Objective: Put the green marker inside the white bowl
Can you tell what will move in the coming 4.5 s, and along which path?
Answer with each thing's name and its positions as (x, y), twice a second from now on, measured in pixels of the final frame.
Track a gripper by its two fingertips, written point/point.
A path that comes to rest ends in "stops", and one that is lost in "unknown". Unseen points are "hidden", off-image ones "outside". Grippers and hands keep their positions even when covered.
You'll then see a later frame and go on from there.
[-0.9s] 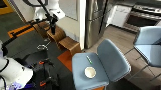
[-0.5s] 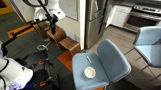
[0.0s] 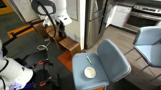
green marker: (89, 60) (89, 60) (89, 60) (89, 60) (89, 60) (89, 60) (89, 60) (90, 62) (91, 65) (91, 69)
black robot gripper: (61, 38)/(63, 35) (70, 46)/(73, 44) (79, 53)/(83, 51) (82, 56)/(87, 54) (84, 58)/(89, 56) (86, 59)/(91, 58) (87, 60)/(91, 59) (89, 62)/(91, 61) (89, 65)/(92, 64) (90, 69)/(92, 68)

